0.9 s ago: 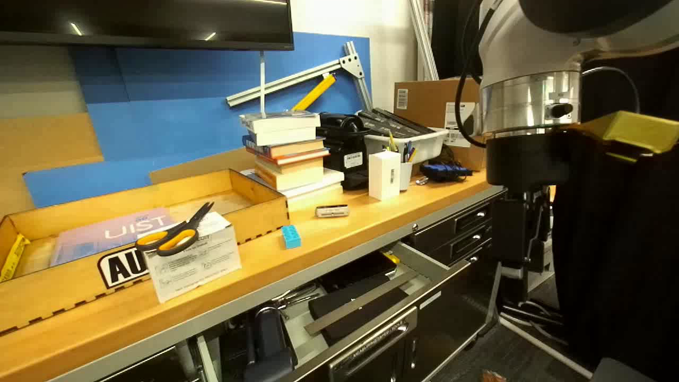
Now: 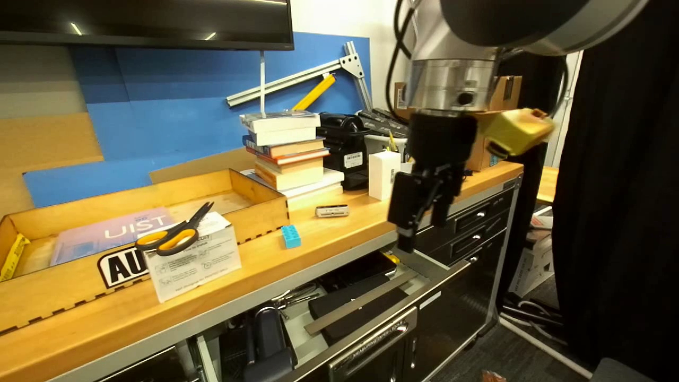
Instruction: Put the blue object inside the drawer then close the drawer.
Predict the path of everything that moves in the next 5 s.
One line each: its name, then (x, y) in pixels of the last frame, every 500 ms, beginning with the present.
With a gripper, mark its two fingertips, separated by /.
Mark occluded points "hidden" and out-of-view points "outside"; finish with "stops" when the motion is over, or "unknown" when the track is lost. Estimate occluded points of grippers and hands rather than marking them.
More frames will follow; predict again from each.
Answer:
small blue block: (291, 237) (291, 237) (291, 237) (290, 237) (292, 238) (322, 250) (368, 273) (368, 284) (368, 294) (365, 296) (360, 293)
gripper: (436, 225)/(406, 248) (342, 216)/(306, 242) (317, 220)/(279, 241) (305, 231)/(268, 246) (295, 231)/(280, 237) (326, 241)/(310, 247) (375, 265)/(359, 271) (375, 273)/(350, 282) (413, 284)/(370, 302) (447, 316)/(409, 343) (434, 306)/(397, 327)

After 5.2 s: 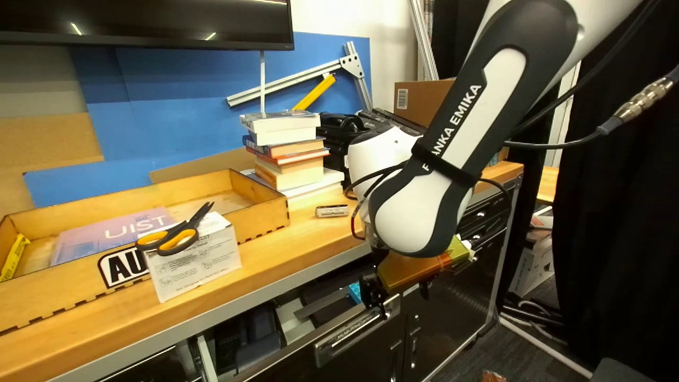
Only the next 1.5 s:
small blue block: (359, 292) (337, 275) hidden hidden
black drawer with metal handle: (324, 313) (304, 304) (298, 300) (298, 300)
gripper: (422, 298)/(384, 316) (392, 278)/(355, 291) (386, 267)/(349, 277) (382, 250)/(339, 261)

